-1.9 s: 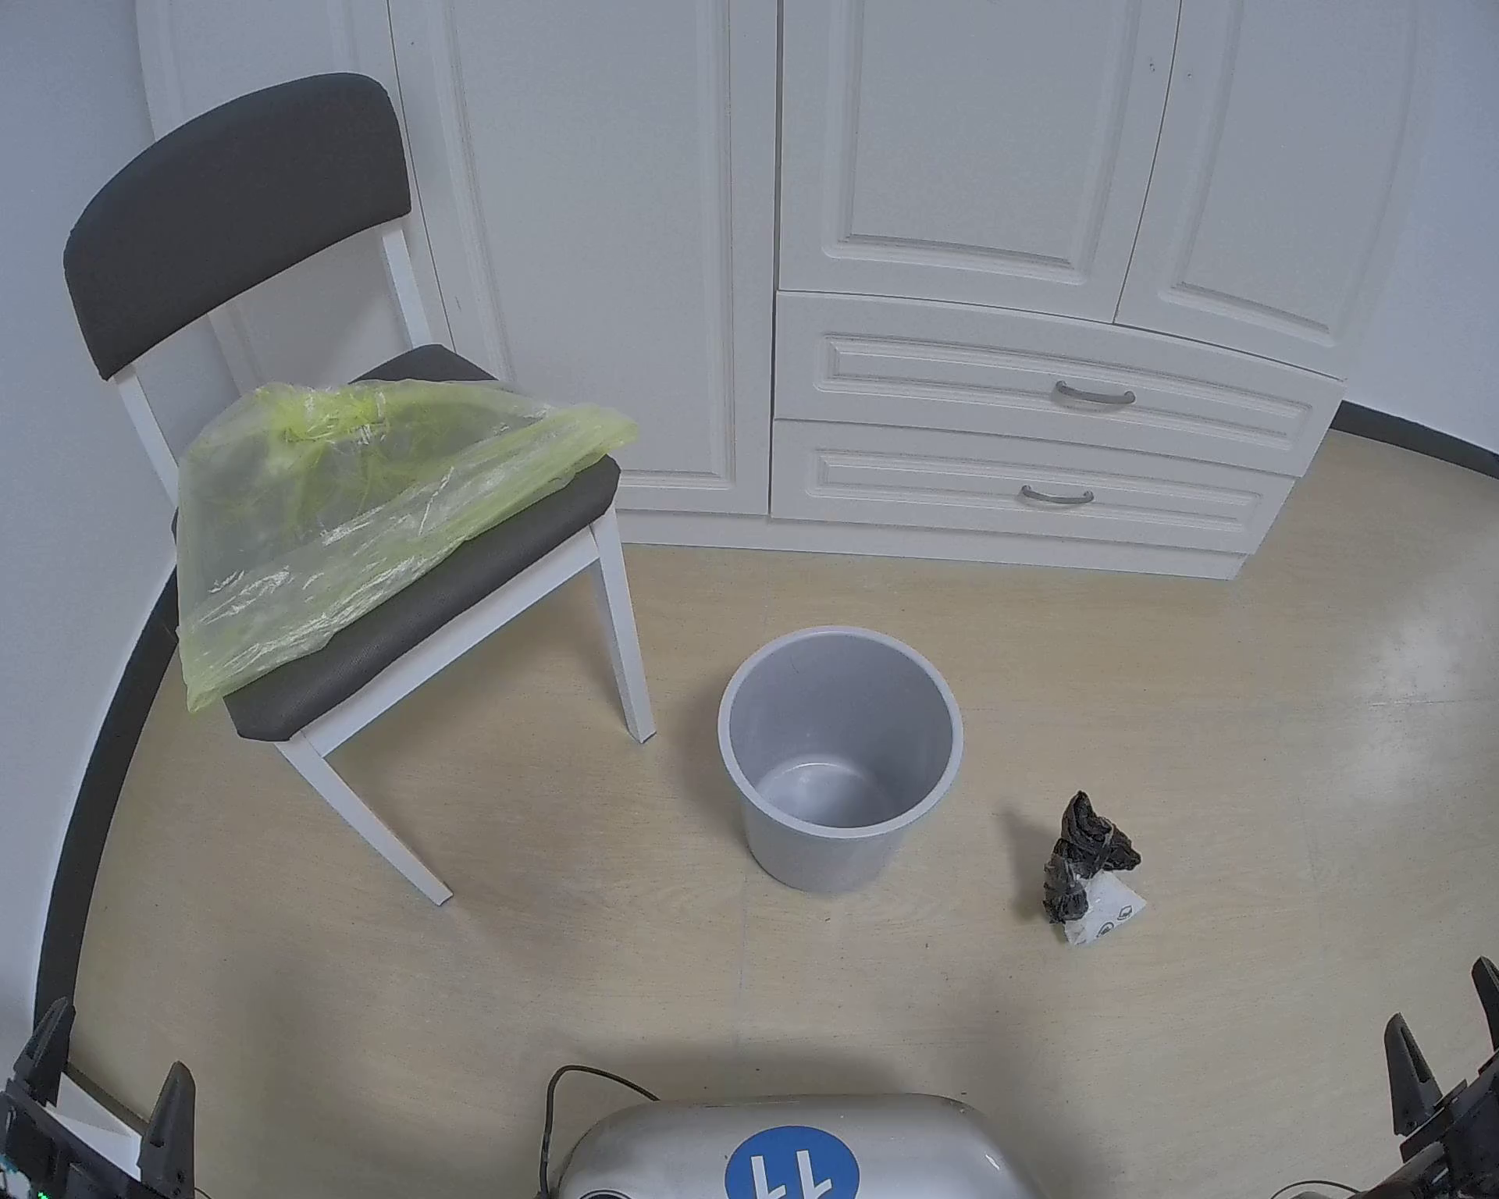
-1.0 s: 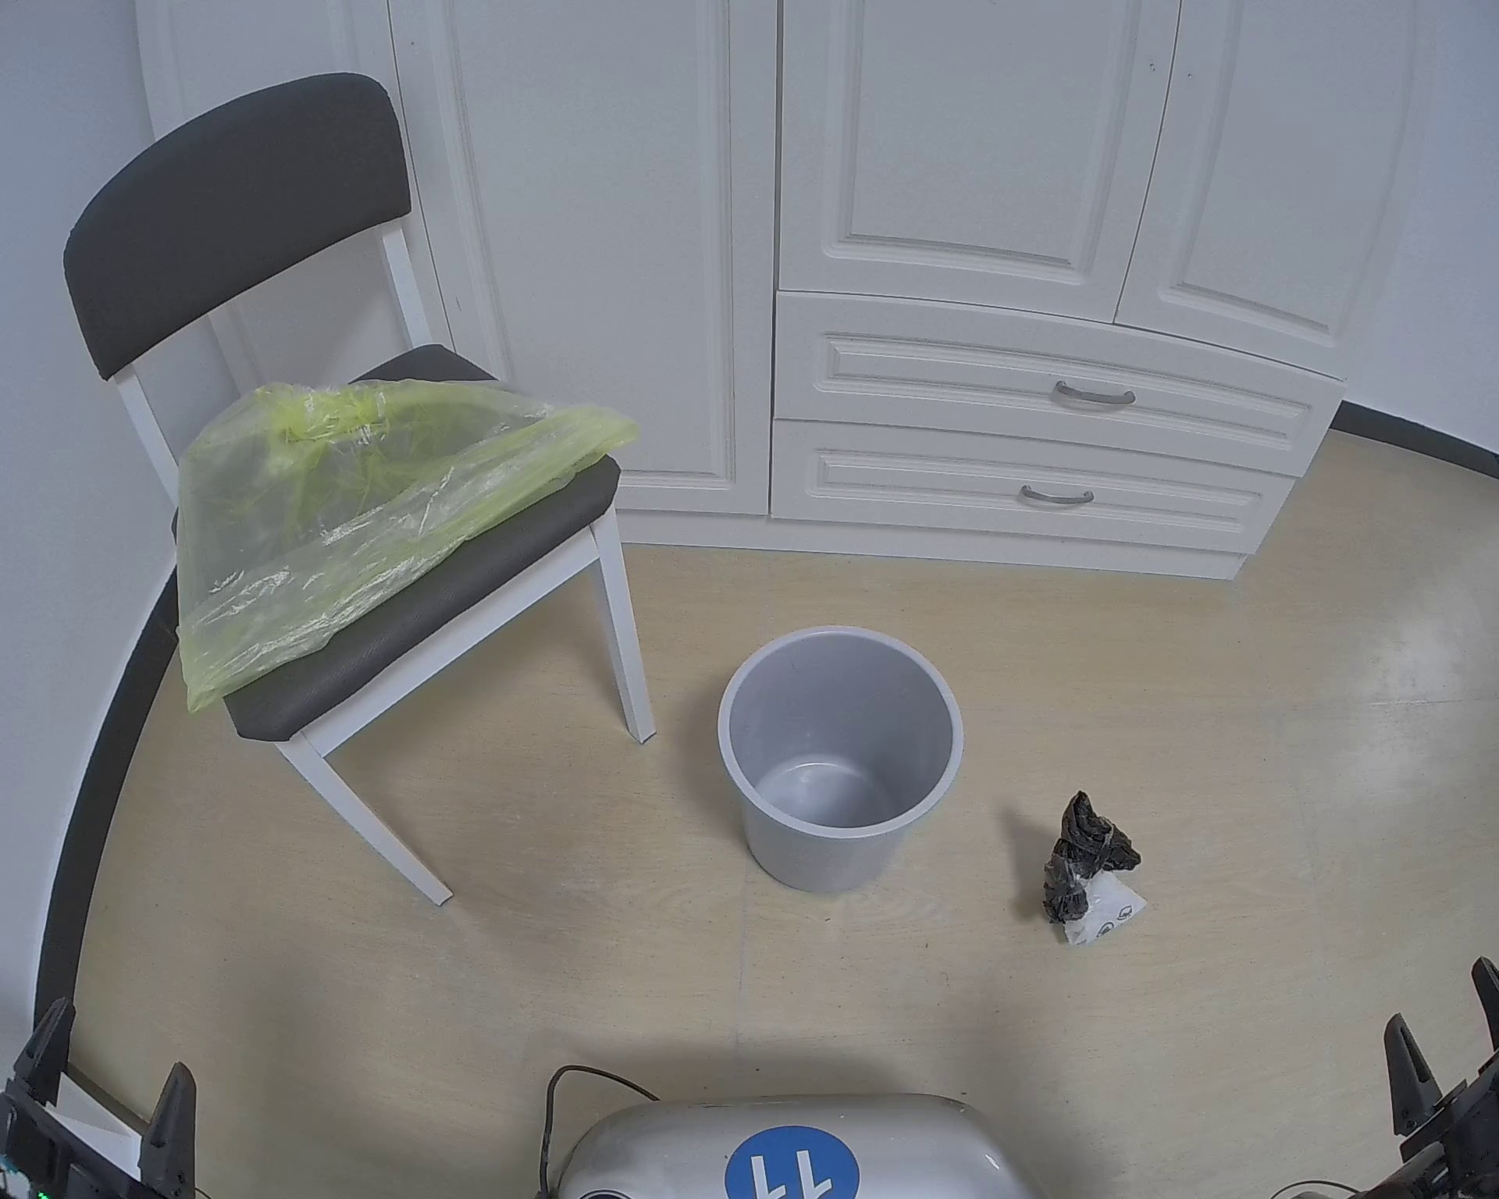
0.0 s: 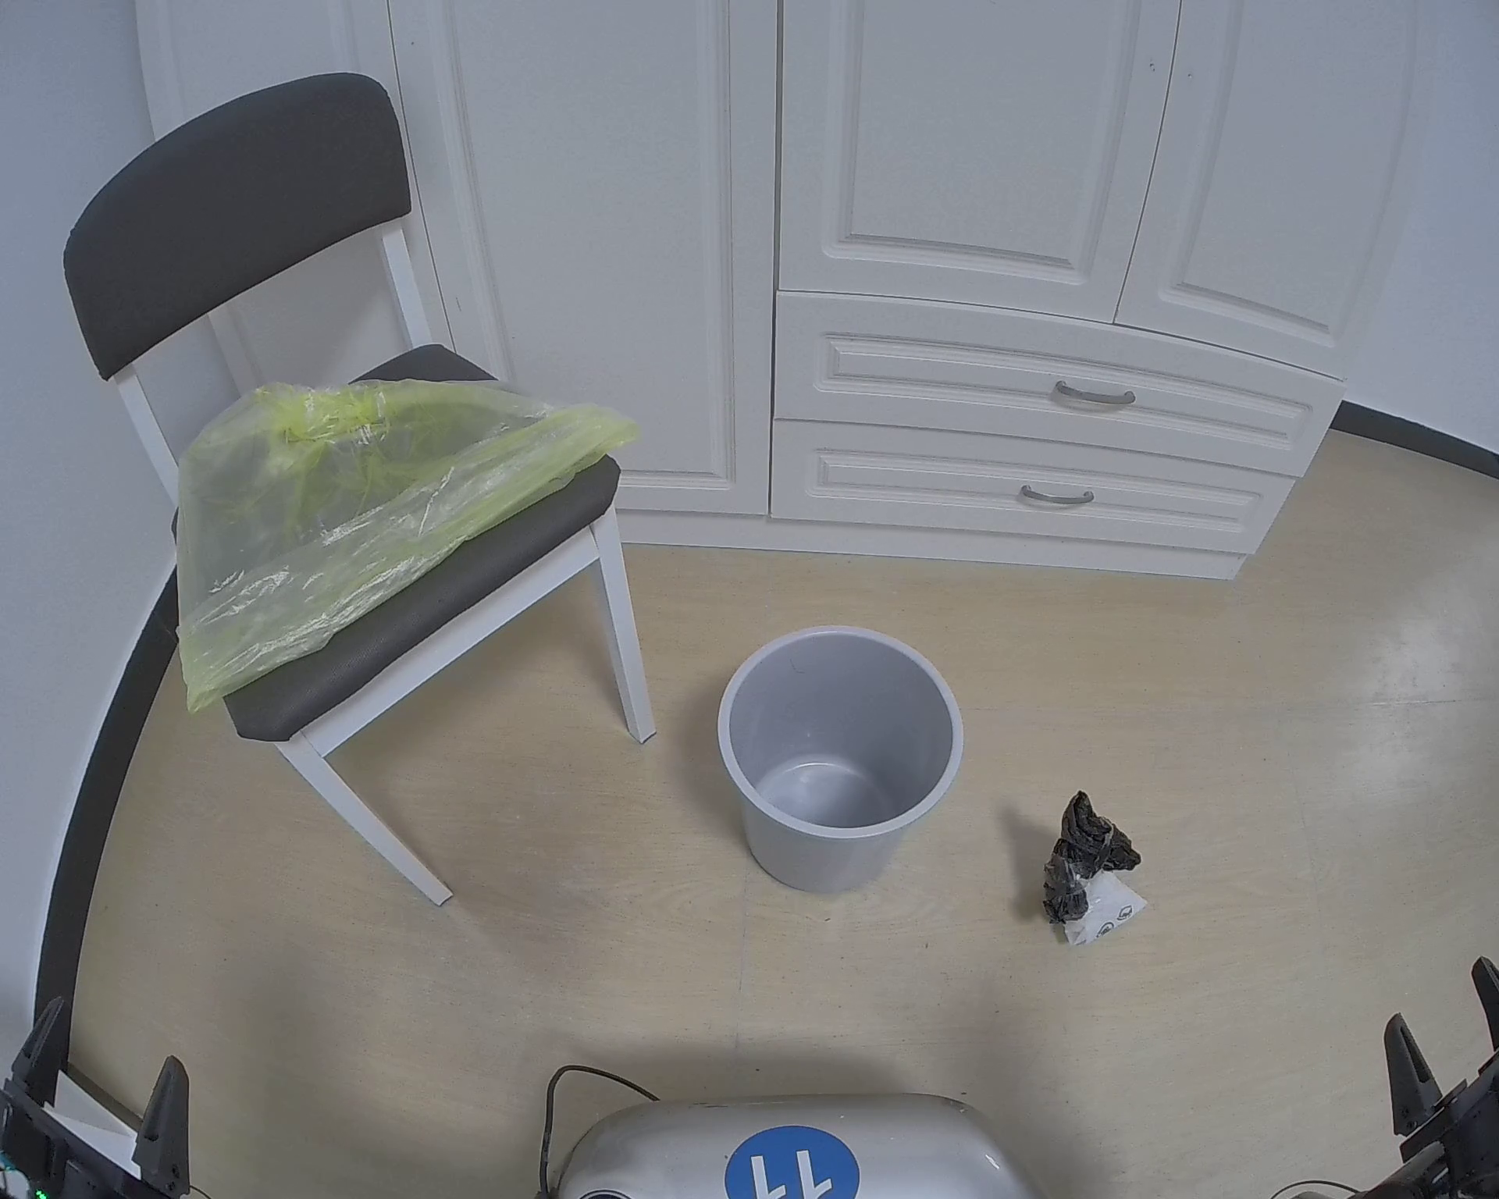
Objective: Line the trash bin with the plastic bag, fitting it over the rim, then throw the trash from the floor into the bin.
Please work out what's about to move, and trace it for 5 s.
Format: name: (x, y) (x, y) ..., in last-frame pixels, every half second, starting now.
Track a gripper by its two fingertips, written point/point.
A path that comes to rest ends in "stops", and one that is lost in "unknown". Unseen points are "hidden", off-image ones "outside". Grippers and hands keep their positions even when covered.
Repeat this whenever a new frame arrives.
yellow plastic bag: (358, 506) (358, 506) (358, 506) (358, 506) (358, 506) (358, 506) (358, 506) (358, 506) (358, 504) (362, 489) (375, 468)
robot's left gripper: (66, 1004)/(173, 1059) (66, 1005)/(174, 1059) (66, 1005)/(174, 1060) (66, 1004)/(174, 1059) outside/(45, 974) outside/(27, 973) (22, 750)/(123, 803) (60, 646)/(161, 705) (98, 660)/(190, 719) (120, 598)/(213, 649) (156, 505)/(256, 557)
robot's right gripper: (1396, 1020)/(1476, 966) (1396, 1020)/(1476, 966) (1396, 1020)/(1476, 966) (1396, 1020)/(1477, 965) (1393, 1023)/(1476, 963) outside (1411, 706)/(1472, 673) (1262, 636)/(1343, 621) (1228, 669)/(1305, 655) (1241, 644)/(1315, 634) (1249, 638)/(1323, 630)

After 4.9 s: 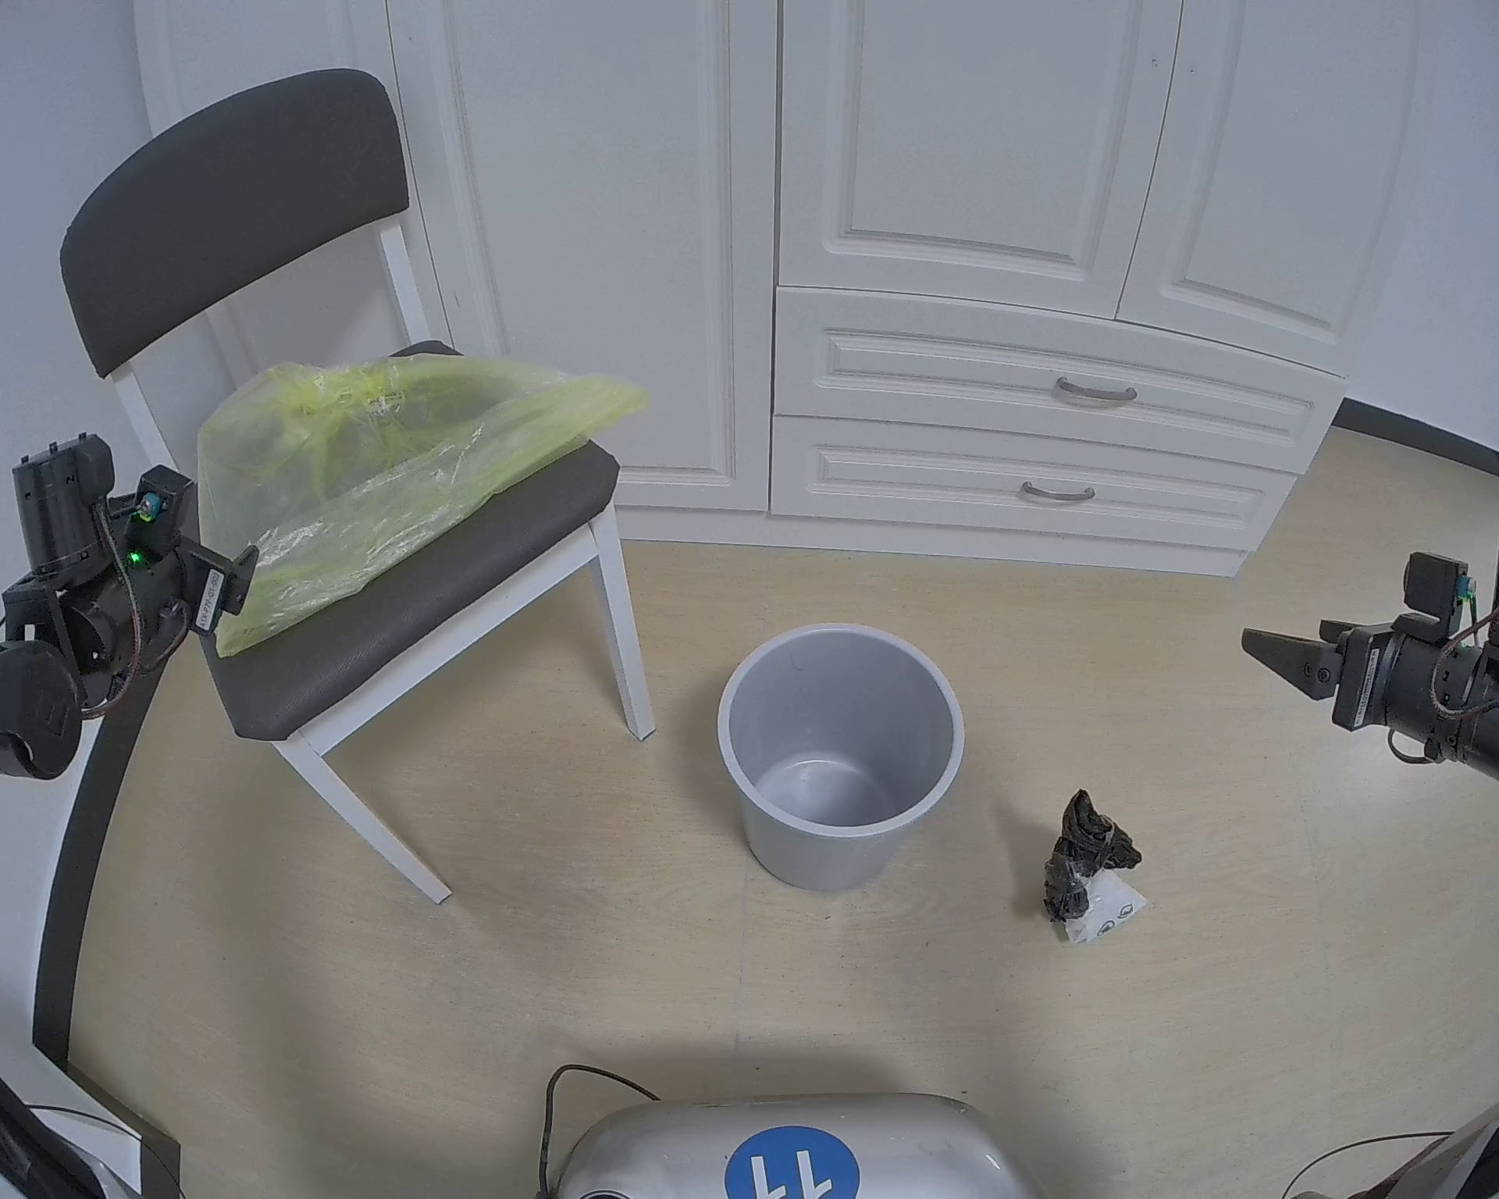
robot's left gripper: (149, 501)/(247, 551) (161, 583)/(260, 646) (127, 606)/(220, 664) (141, 601)/(234, 659) (162, 592)/(254, 648) (154, 570)/(245, 624) (171, 492)/(266, 542) (167, 549)/(257, 600) (176, 524)/(266, 572) (233, 517)/(239, 520) (242, 502)/(248, 504)

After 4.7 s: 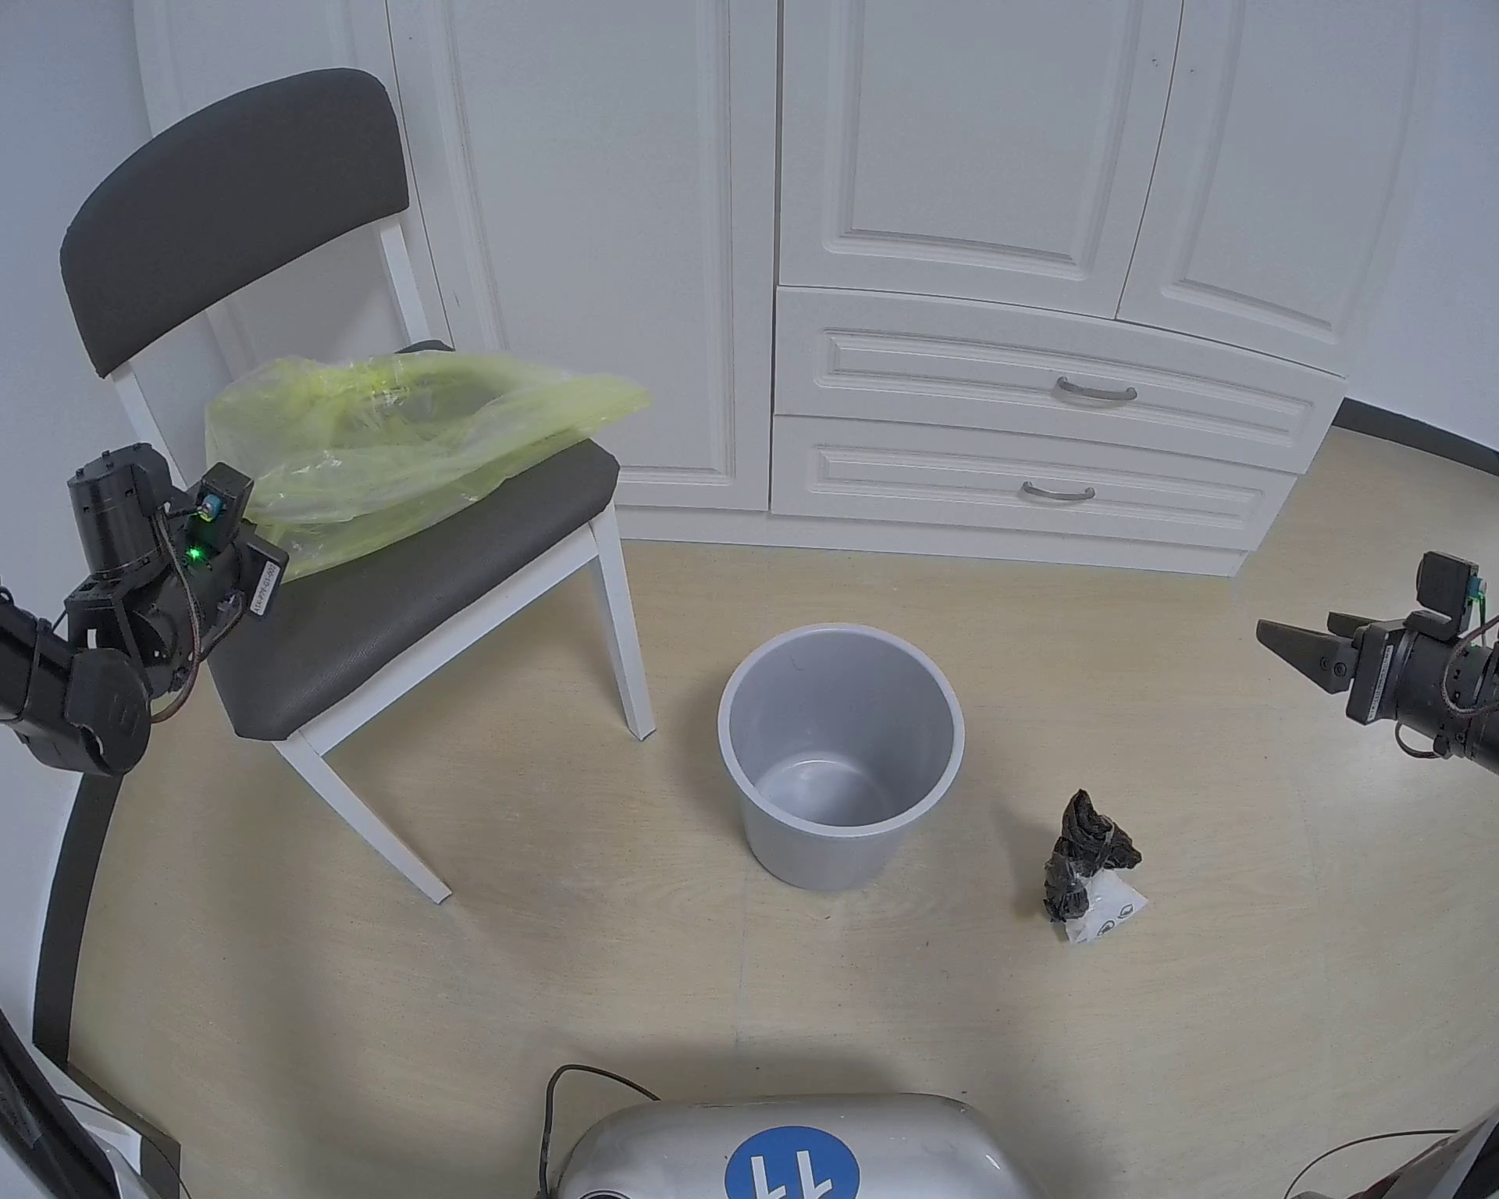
yellow plastic bag: (391, 445) (405, 496) (418, 548) (432, 585) (446, 601) (476, 603) (537, 589) (606, 591) (595, 565) (521, 489) (518, 475)
robot's left gripper: (249, 504)/(254, 507) (234, 527)/(240, 529) (248, 579)/(255, 581) (246, 574)/(253, 576) (256, 551)/(263, 553) (299, 492)/(306, 494) (373, 312)/(382, 310) (439, 299)/(449, 298) (430, 276)/(439, 274) (343, 188)/(352, 185) (334, 165)/(342, 160)
robot's right gripper: (1264, 631)/(1331, 623) (1243, 667)/(1308, 627) (1252, 684)/(1326, 628) (1190, 773)/(1273, 686) (1086, 864)/(1190, 758) (1055, 905)/(1160, 792) (1011, 873)/(1125, 783) (959, 915)/(1076, 832) (908, 834)/(1030, 796) (844, 736)/(962, 752) (847, 673)/(952, 701)

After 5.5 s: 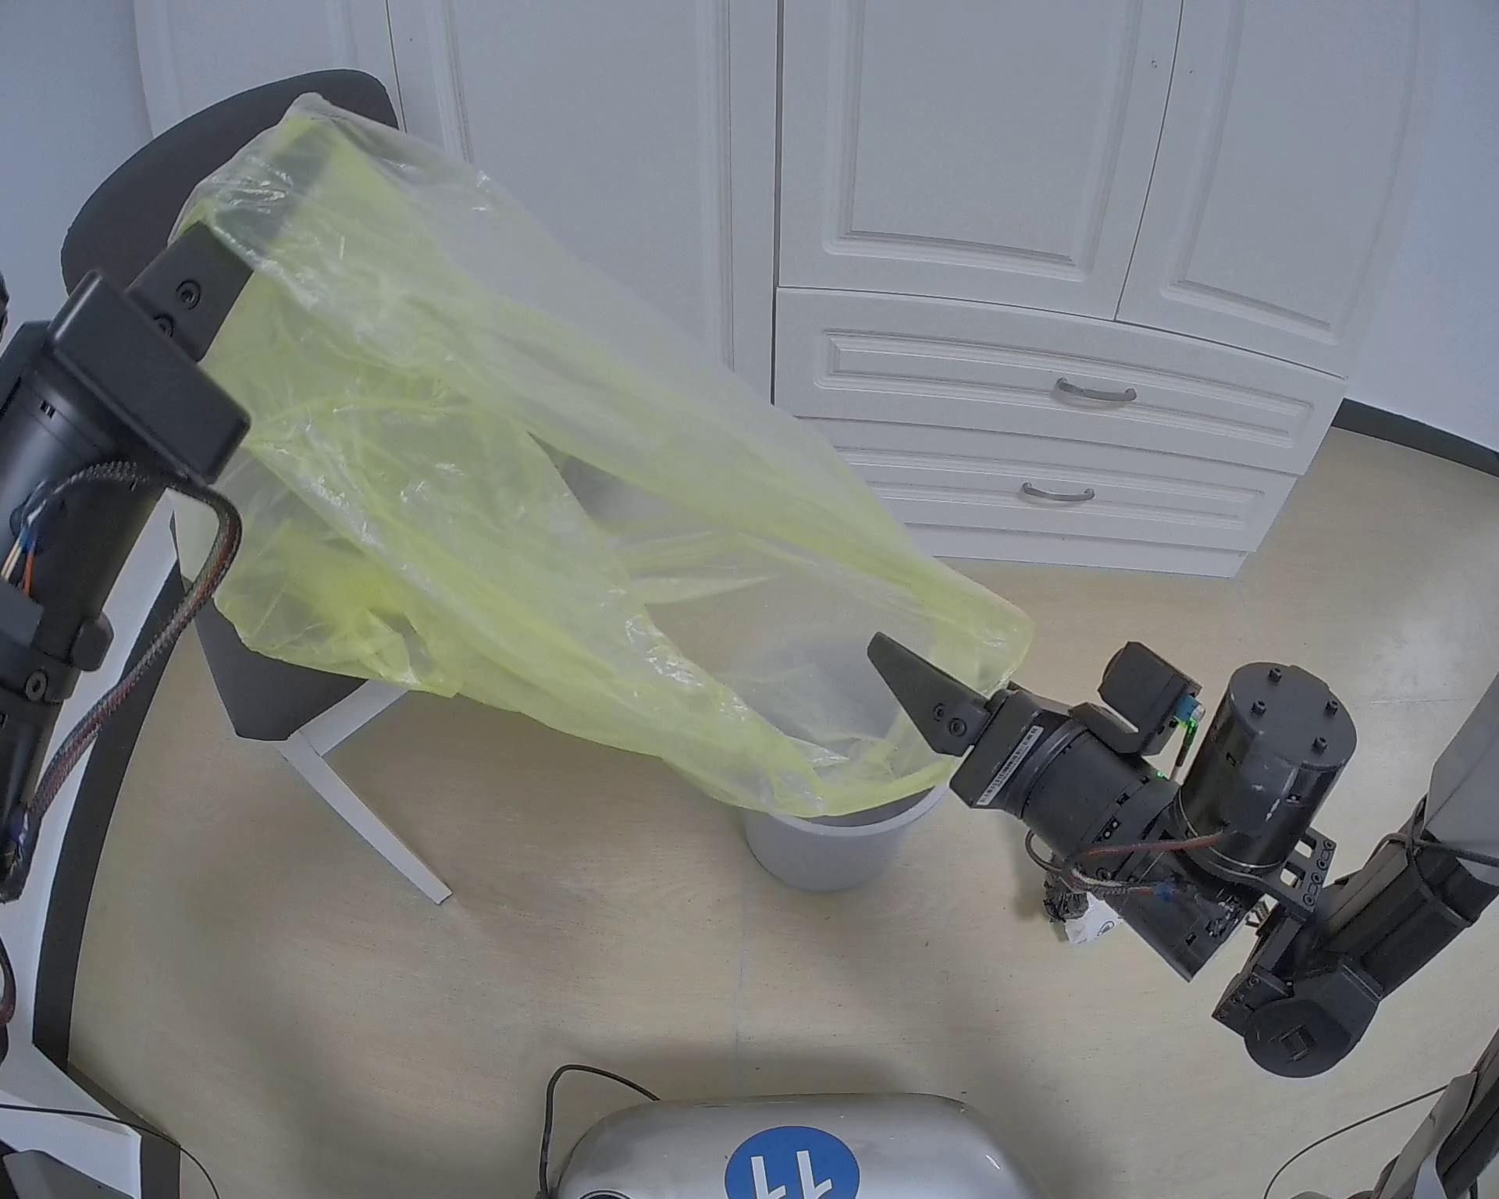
yellow plastic bag: (536, 492) (550, 508) (532, 498) (514, 487) (528, 505) (550, 529) (557, 532) (536, 517) (585, 537) (659, 644) (836, 700)
robot's left gripper: (309, 143)/(317, 138) (293, 132)/(300, 126) (286, 130)/(293, 124) (274, 118)/(280, 112) (280, 122)/(287, 115) (282, 124)/(289, 118) (286, 131)/(293, 125) (289, 131)/(296, 125) (335, 171)/(342, 167) (469, 320)/(479, 320) (585, 500)/(595, 503)
robot's right gripper: (882, 644)/(982, 675) (931, 625)/(1031, 649) (932, 693)/(1021, 695) (907, 701)/(991, 708) (875, 756)/(964, 755) (900, 749)/(990, 739) (911, 754)/(1002, 737) (945, 744)/(971, 740) (958, 729)/(963, 728) (964, 727)/(970, 726) (1153, 631)/(1159, 629)

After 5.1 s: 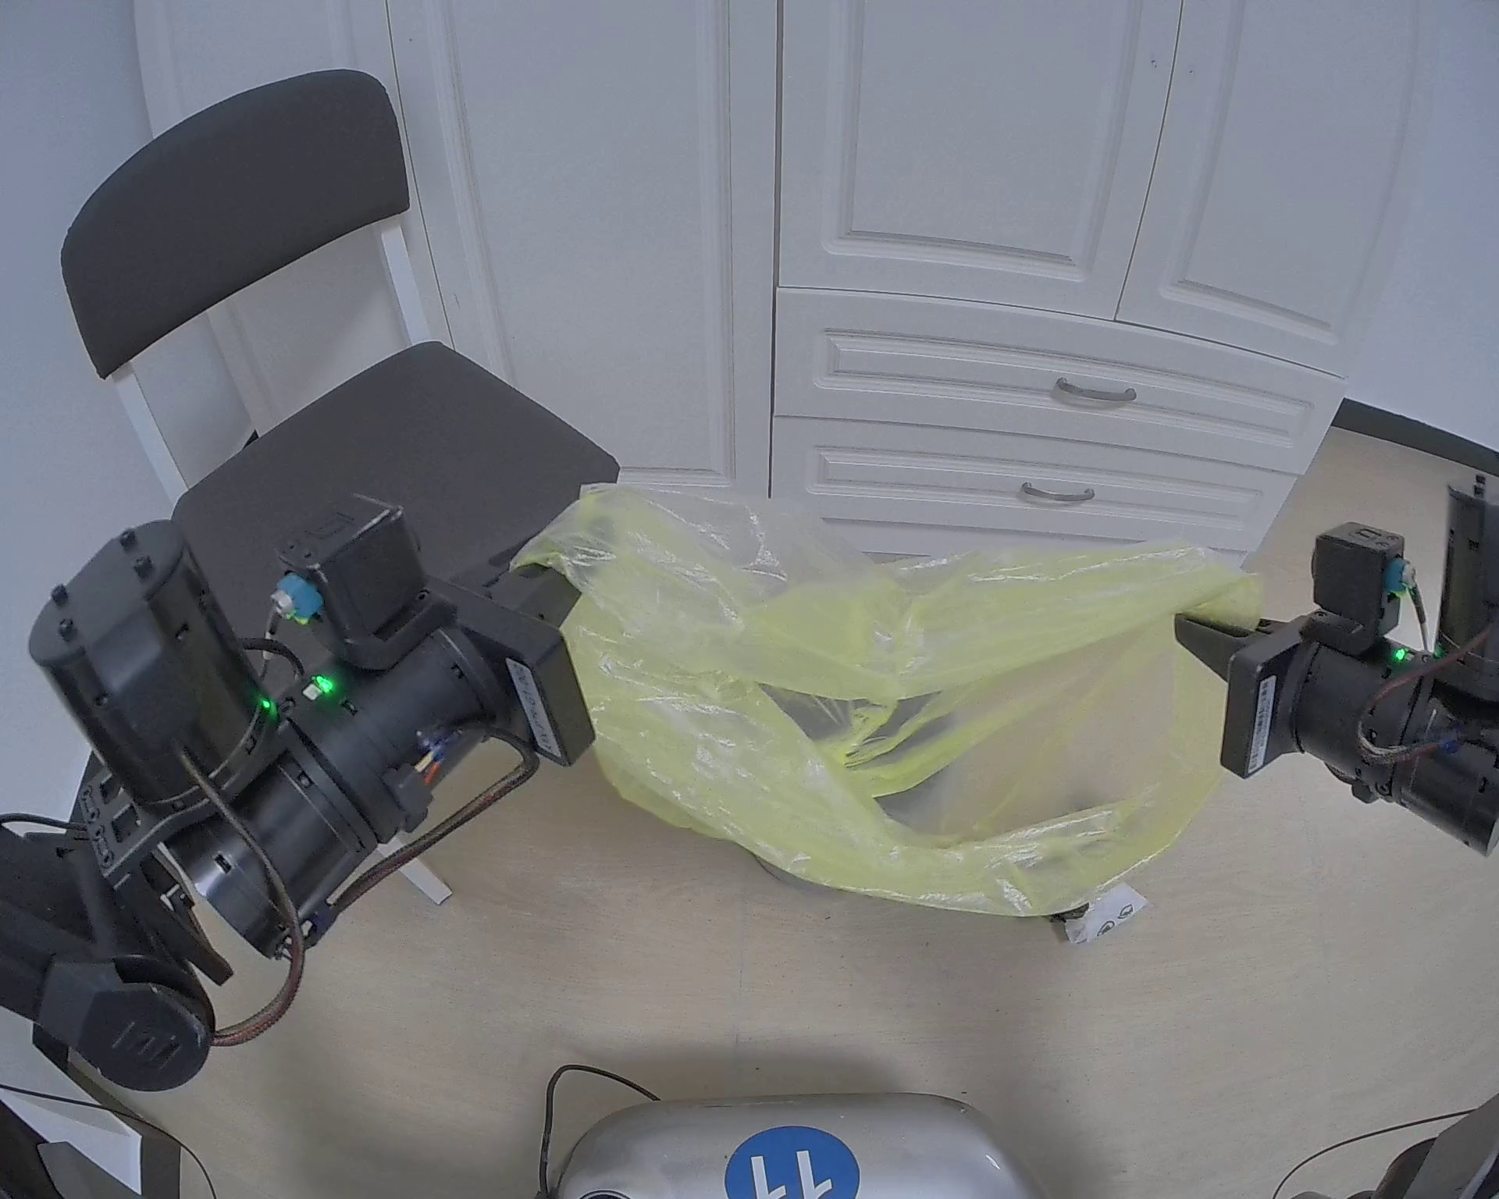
yellow plastic bag: (876, 707) (928, 677) (877, 666) (843, 683) (831, 701) (831, 702) (860, 703) (896, 704) (932, 705) (900, 694) (867, 683)
robot's left gripper: (596, 523)/(606, 526) (617, 580)/(626, 582) (571, 568)/(578, 569) (546, 564)/(553, 565) (529, 555)/(536, 557) (520, 556)/(527, 557) (572, 538)/(580, 540) (662, 528)/(671, 530) (739, 546)/(748, 549) (799, 491)/(808, 492) (775, 509)/(783, 509)
robot's right gripper: (1183, 626)/(1190, 623) (1203, 562)/(1208, 560) (1199, 627)/(1205, 625) (1198, 701)/(1203, 697) (1207, 721)/(1212, 717) (1222, 724)/(1227, 721) (1239, 710)/(1244, 707) (1225, 642)/(1231, 639) (1147, 594)/(1153, 591) (1008, 554)/(1015, 552) (923, 595)/(929, 594)

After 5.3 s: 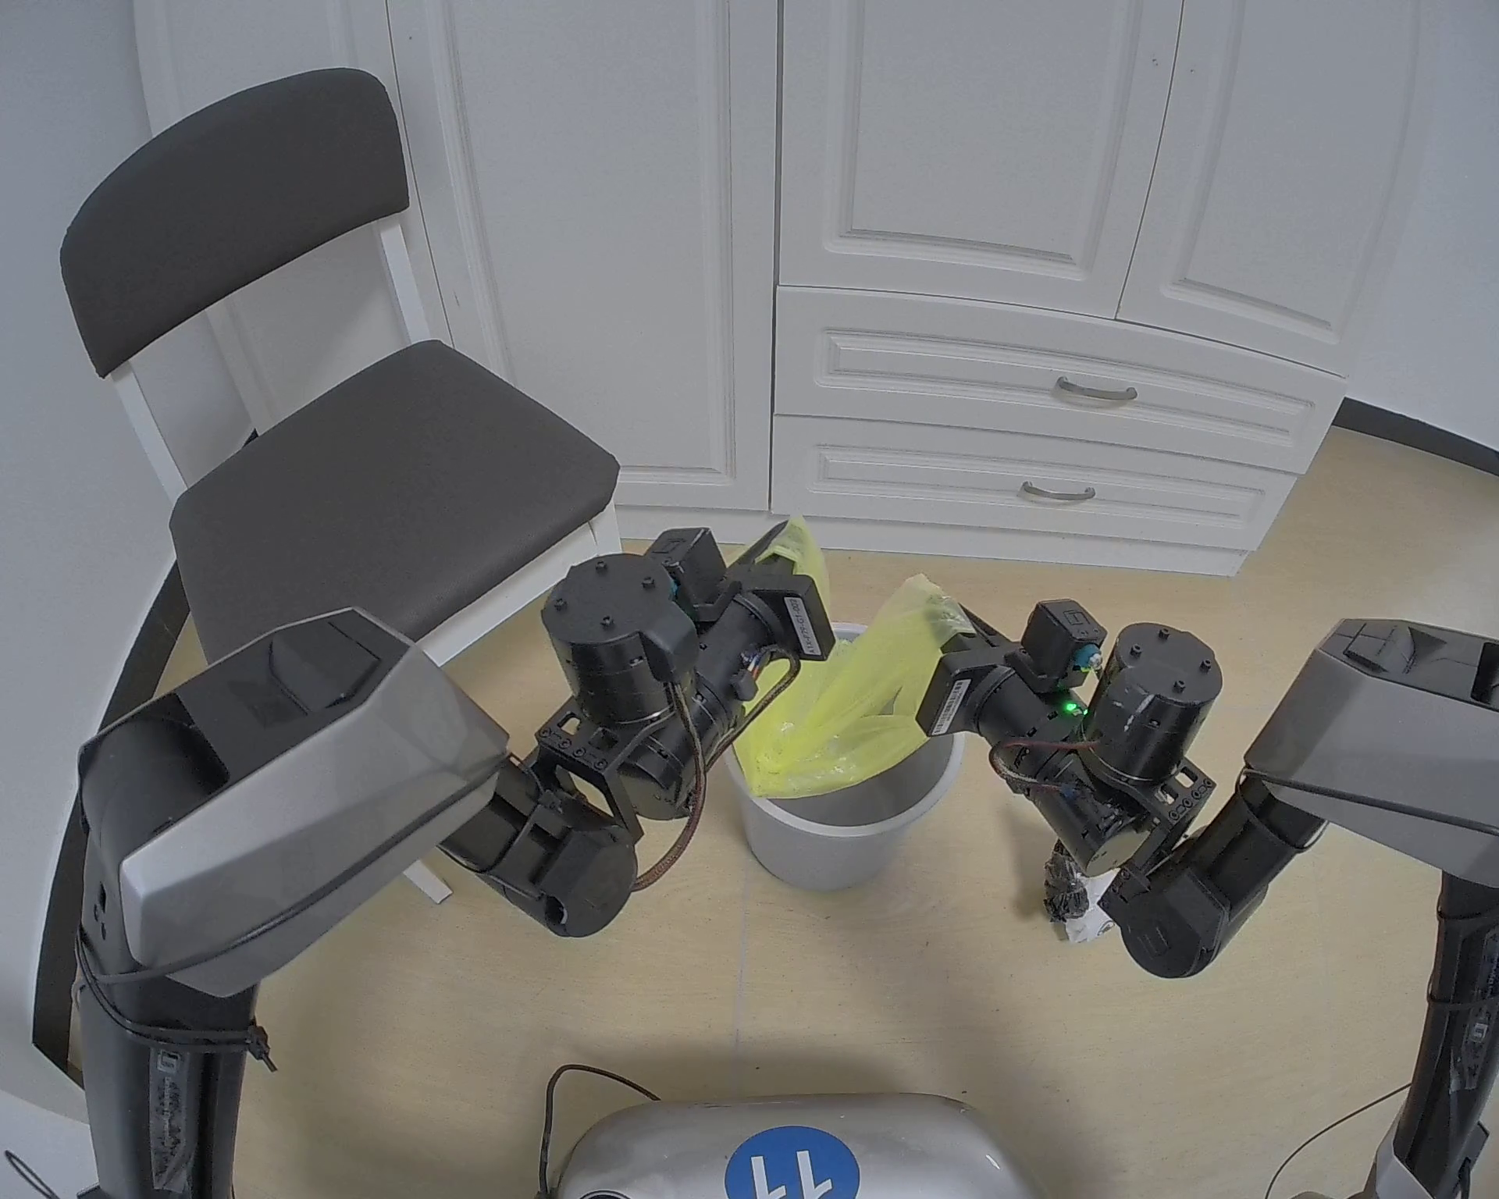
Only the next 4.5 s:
yellow plastic bag: (848, 677) (874, 698) (909, 726) (876, 738) (858, 744) (841, 751) (835, 754) (839, 757) (844, 762) (848, 766)
robot's left gripper: (790, 532)/(797, 532) (895, 596)/(902, 596) (890, 614)/(897, 614) (822, 616)/(828, 615) (785, 620)/(790, 619) (747, 637)/(752, 635) (726, 665)/(731, 664) (648, 667)/(653, 668) (622, 691)/(628, 692) (624, 713)/(629, 715)
robot's right gripper: (934, 605)/(940, 605) (987, 619)/(991, 618) (1013, 622)/(1017, 621) (974, 632)/(979, 633) (907, 640)/(911, 641) (884, 667)/(887, 669) (928, 677)/(931, 679) (1006, 698)/(1010, 698) (1039, 760)/(1042, 758) (1067, 763)/(1071, 761)

